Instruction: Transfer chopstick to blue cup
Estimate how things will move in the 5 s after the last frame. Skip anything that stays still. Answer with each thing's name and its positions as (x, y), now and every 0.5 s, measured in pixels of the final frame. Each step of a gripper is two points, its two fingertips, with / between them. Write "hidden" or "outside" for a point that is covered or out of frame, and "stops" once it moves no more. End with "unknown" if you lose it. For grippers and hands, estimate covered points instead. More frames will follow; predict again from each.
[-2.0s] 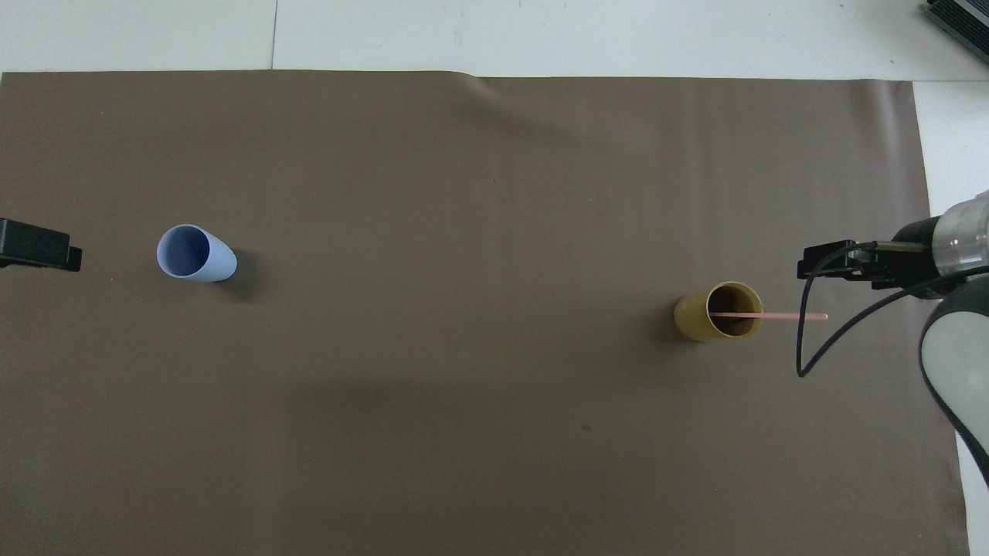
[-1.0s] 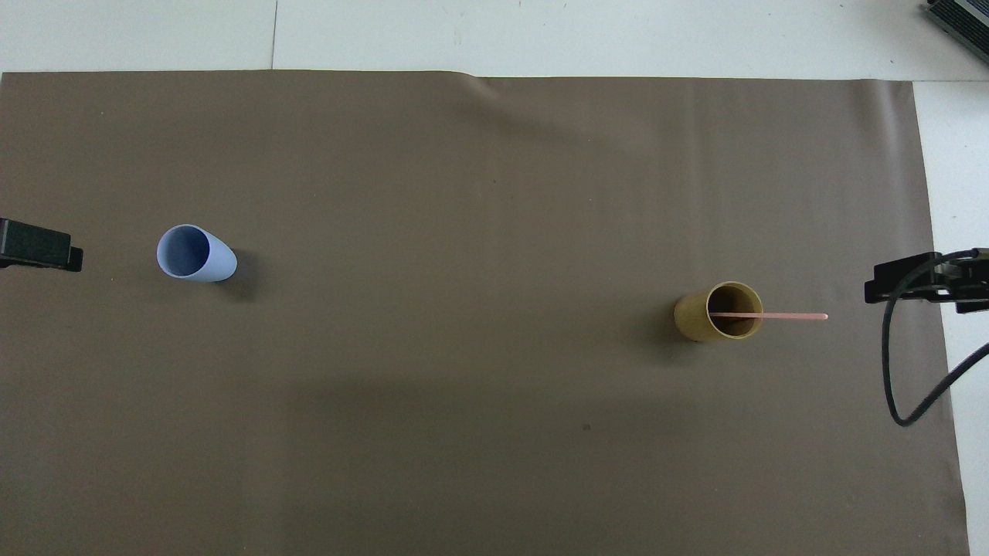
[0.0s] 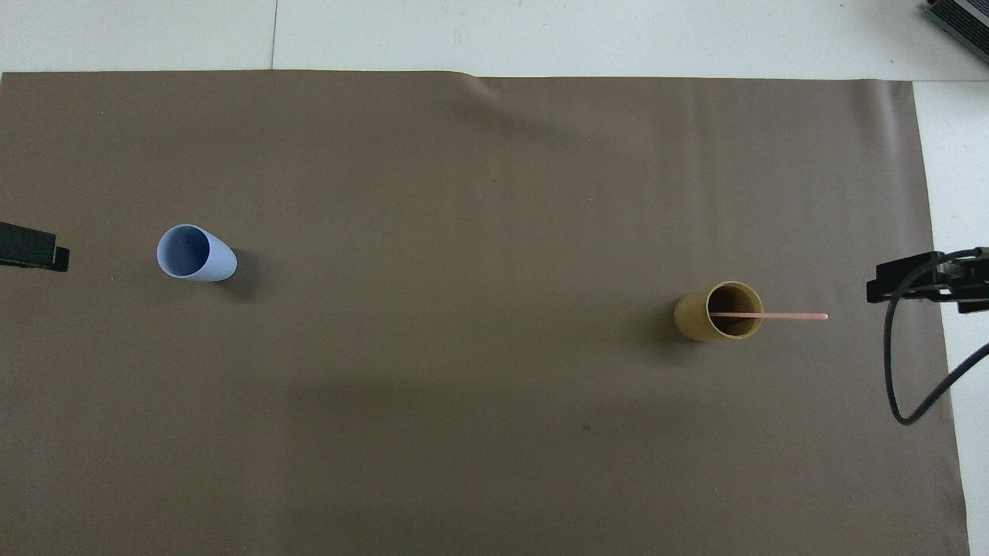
blue cup: (196, 253) (196, 253) (196, 253) (196, 253) (196, 253) (196, 253) (195, 253) (222, 252) (331, 269) (447, 308) (488, 334)
robot's left gripper: (54, 258)/outside (54, 256)/outside (72, 242)/outside (129, 239)/(58, 239) (160, 247)/(99, 245) (175, 251)/(124, 248) (176, 254)/(161, 253) (175, 254)/(172, 254) (309, 264)/(306, 264) (433, 311)/(430, 311) (469, 339)/(466, 339)
robot's right gripper: (961, 301)/(875, 291) (962, 301)/(876, 291) (962, 301)/(876, 291) (962, 301)/(876, 291) (962, 301)/(876, 291) (962, 301)/(876, 291) (962, 301)/(876, 291) (962, 301)/(876, 291) (963, 298)/(877, 288) (916, 287)/(843, 275) (871, 297)/(812, 317)

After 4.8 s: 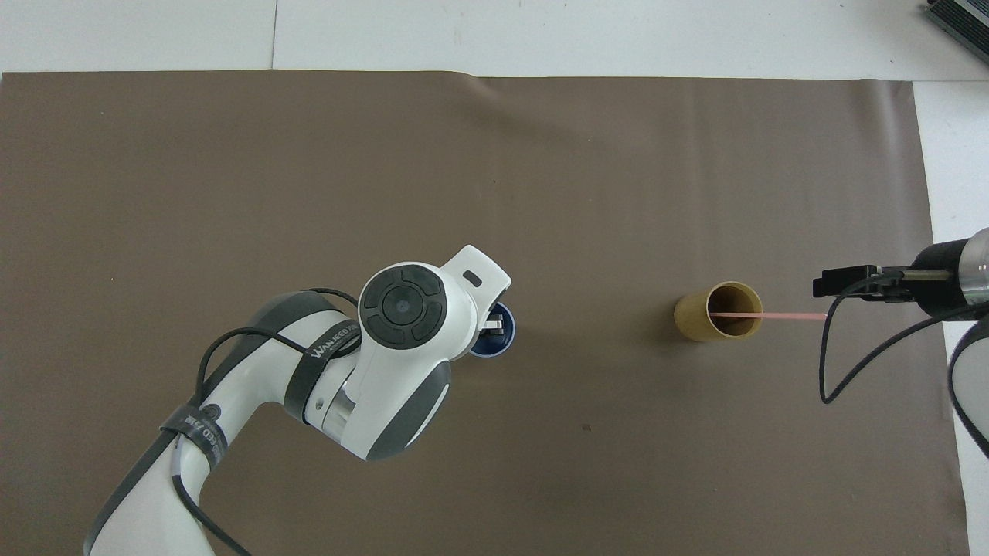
pink chopstick: (762, 315) (762, 315) (762, 315) (761, 314) (760, 314) (777, 318) (753, 332) (688, 350) (571, 363) (516, 365) (504, 362)
robot's left gripper: (463, 330)/(460, 330) (474, 341)/(457, 342) (486, 328)/(426, 331) (389, 280)/(324, 279) (272, 247)/(196, 243) (111, 238)/(18, 230) (86, 249)/outside (40, 253)/outside stops
robot's right gripper: (885, 292)/(818, 288) (848, 297)/(803, 338) (804, 292)/(775, 345) (799, 305)/(790, 326) (796, 315)/(794, 321) (823, 318)/(821, 324) (885, 339)/(882, 345) (736, 369)/(730, 374) (610, 392)/(604, 396) (548, 395)/(542, 399) (536, 381)/(530, 384)

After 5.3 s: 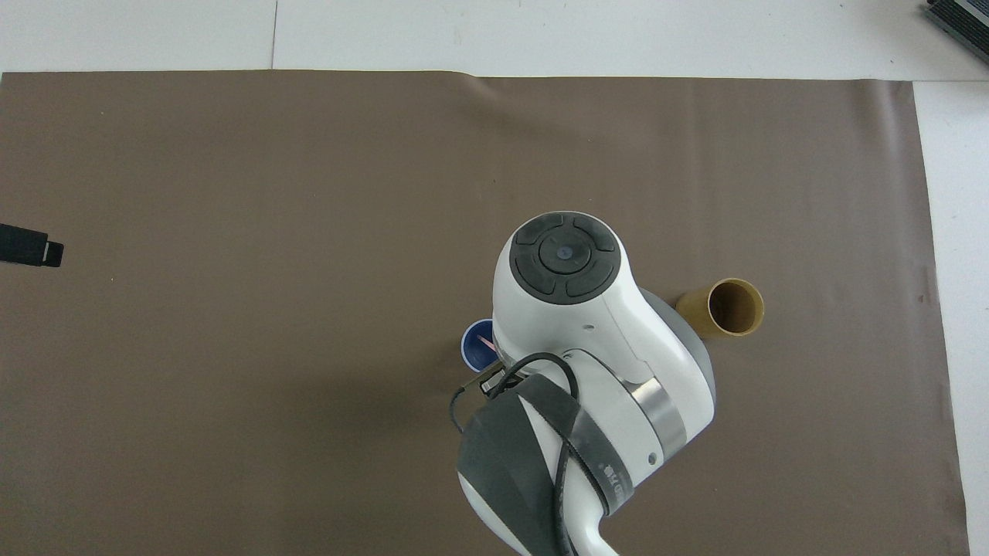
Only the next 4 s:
robot's left gripper: (48, 253)/outside (50, 252)/outside (53, 252)/outside (55, 252)/outside (58, 252)/outside (58, 252)/outside (69, 277)/outside stops
robot's right gripper: (531, 374)/(526, 378) (548, 363)/(507, 387) (625, 314)/(556, 342) (763, 263)/(683, 272) (855, 247)/(768, 247) (961, 259)/(864, 249) outside/(947, 258) outside/(915, 274) outside/(911, 276)

